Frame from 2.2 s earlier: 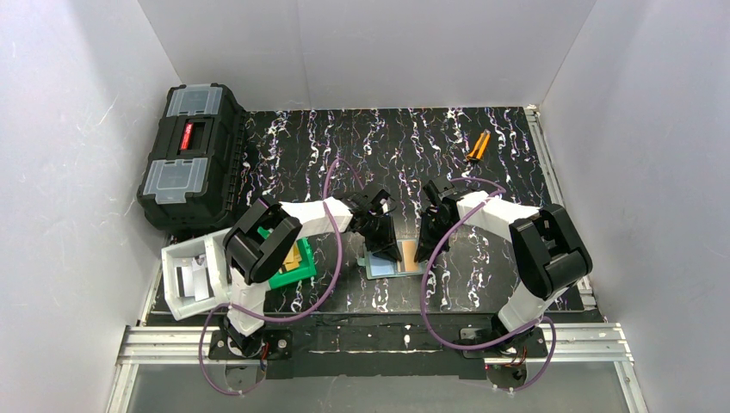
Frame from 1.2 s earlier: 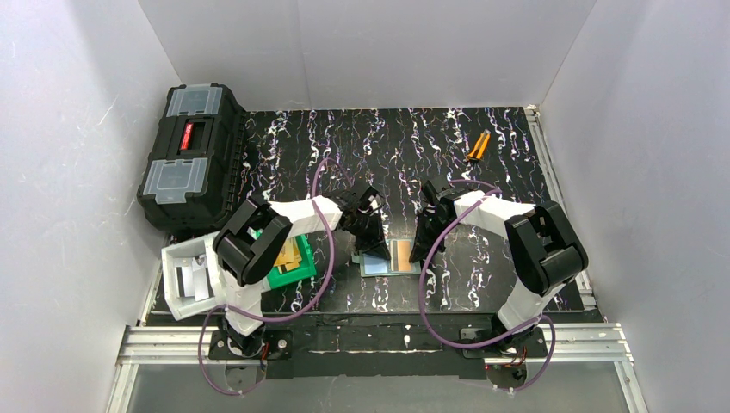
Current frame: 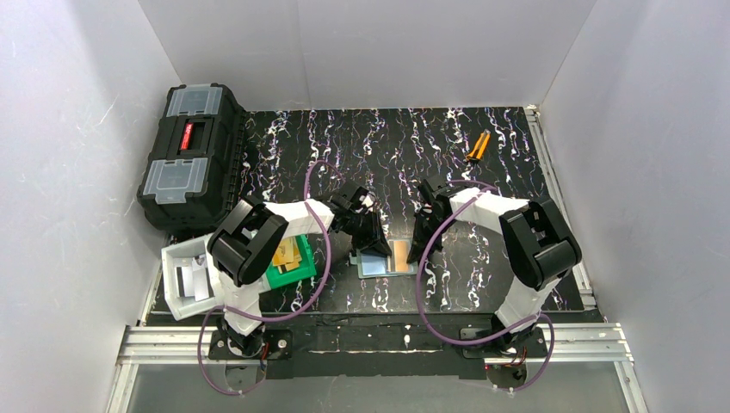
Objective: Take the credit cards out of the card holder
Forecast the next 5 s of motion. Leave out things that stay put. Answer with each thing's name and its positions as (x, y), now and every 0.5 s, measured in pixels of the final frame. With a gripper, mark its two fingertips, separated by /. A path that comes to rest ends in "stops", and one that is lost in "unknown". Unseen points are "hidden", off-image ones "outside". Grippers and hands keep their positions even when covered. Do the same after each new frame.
orange credit card: (399, 257) (396, 258) (394, 259) (392, 260) (391, 260) (387, 259) (386, 259) (382, 259) (376, 259) (371, 258) (369, 250)
robot's left gripper: (388, 254)/(391, 253) (388, 255)/(391, 254) (388, 256)/(389, 255) (385, 257)/(386, 255) (384, 257)/(384, 257) (379, 257)/(379, 257) (376, 256)/(377, 255) (377, 254)/(377, 254) (369, 254)/(369, 254) (365, 253)/(365, 253) (359, 250)/(359, 250)

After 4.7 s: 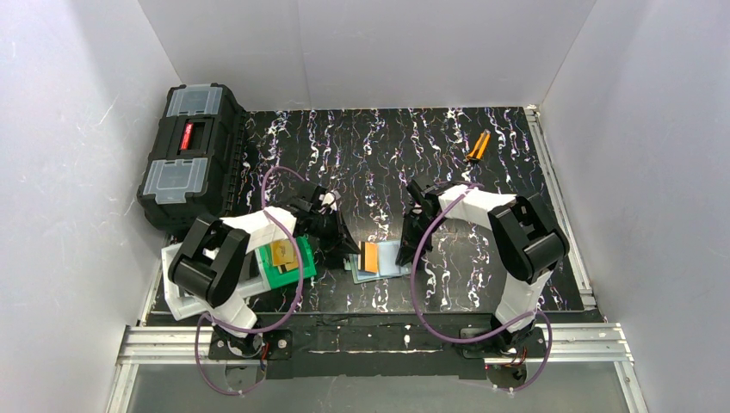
orange credit card: (368, 257) (369, 246) (370, 235) (368, 226) (363, 220) (360, 217) (332, 217) (284, 244) stops
robot's left gripper: (359, 250)/(359, 250) (356, 242)/(356, 242) (358, 228)/(358, 228) (356, 220)/(356, 220) (356, 220)/(358, 216) (359, 217)/(359, 216) (330, 211)/(330, 211) (274, 241)/(274, 241) (274, 249)/(278, 248) (274, 236)/(288, 234) (360, 235)/(374, 236)
robot's right gripper: (397, 261)/(402, 263) (385, 239)/(404, 247) (368, 233)/(384, 247) (372, 229)/(373, 229) (366, 219)/(366, 219) (366, 220)/(366, 220) (368, 208)/(387, 224) (381, 217)/(405, 230) (383, 220)/(408, 232) (386, 222)/(412, 232) (411, 232)/(437, 245)

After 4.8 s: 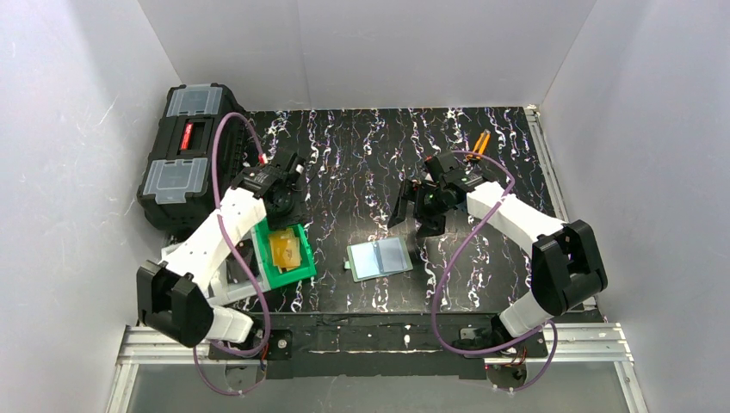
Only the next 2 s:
pale green card holder: (379, 259) (379, 259) (379, 259) (385, 259) (395, 259)
robot's left gripper: (287, 227)/(301, 224) (373, 246)/(386, 248) (383, 256)/(399, 261) (390, 260)/(396, 263) (403, 263)/(403, 263)
robot's right gripper: (389, 224)/(415, 235) (424, 233)/(449, 249) (434, 234)/(458, 253) stops

